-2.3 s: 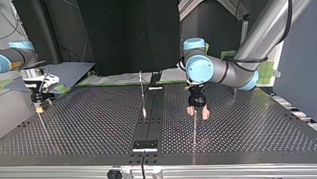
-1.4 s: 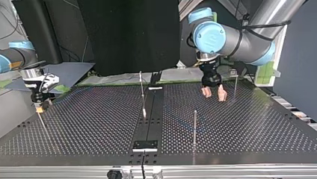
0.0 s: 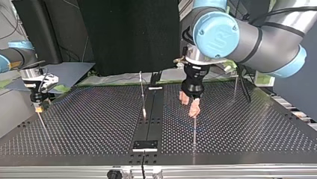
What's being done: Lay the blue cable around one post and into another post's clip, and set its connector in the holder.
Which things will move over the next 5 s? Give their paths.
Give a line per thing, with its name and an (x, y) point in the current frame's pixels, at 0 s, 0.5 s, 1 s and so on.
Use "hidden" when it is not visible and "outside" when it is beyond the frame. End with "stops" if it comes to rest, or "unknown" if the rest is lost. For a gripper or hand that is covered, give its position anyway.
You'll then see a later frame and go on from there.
robot's left gripper: (190, 101) (189, 102) (190, 102) (190, 102) (190, 102) (198, 105) (201, 105) (201, 105) (198, 101) (191, 91) (178, 80)

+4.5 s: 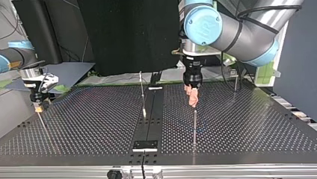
robot's left gripper: (191, 91) (178, 80) (175, 69) (178, 61) (180, 48) (177, 57) (181, 63) (181, 66) stops
robot's right gripper: (43, 106) (43, 106) (44, 106) (44, 106) (44, 106) (45, 107) (45, 107) (47, 107) (49, 106) (51, 106) (56, 104)

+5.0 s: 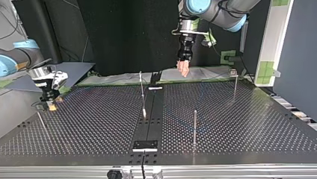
robot's left gripper: (183, 67) (184, 67) (184, 68) (184, 66) (187, 57) (188, 55) (188, 53) (190, 53) (192, 53) stops
robot's right gripper: (56, 104) (55, 103) (56, 101) (67, 101) (90, 90) (108, 75) (125, 64) (138, 54) (139, 49) (138, 51) (141, 50)

